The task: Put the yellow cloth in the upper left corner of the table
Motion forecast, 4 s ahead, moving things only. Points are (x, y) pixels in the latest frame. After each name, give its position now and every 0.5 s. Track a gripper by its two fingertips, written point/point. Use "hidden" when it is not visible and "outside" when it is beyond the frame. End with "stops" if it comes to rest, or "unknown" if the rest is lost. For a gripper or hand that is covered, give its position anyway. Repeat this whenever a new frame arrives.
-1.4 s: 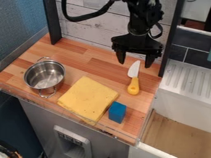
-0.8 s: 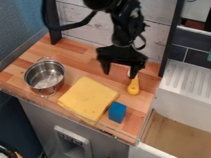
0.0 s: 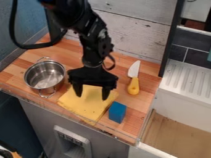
yellow cloth: (88, 99) (89, 98) (93, 92) (98, 79) (95, 67) (88, 61) (77, 60) (66, 58) (59, 57)
black robot gripper: (79, 96)/(104, 100) (79, 100)/(102, 102) (82, 96)/(104, 98) (88, 83)/(109, 84) (86, 71)/(105, 70) (78, 64)/(97, 61) (67, 59)/(87, 55) (56, 54)/(76, 49) (49, 51)/(70, 45)

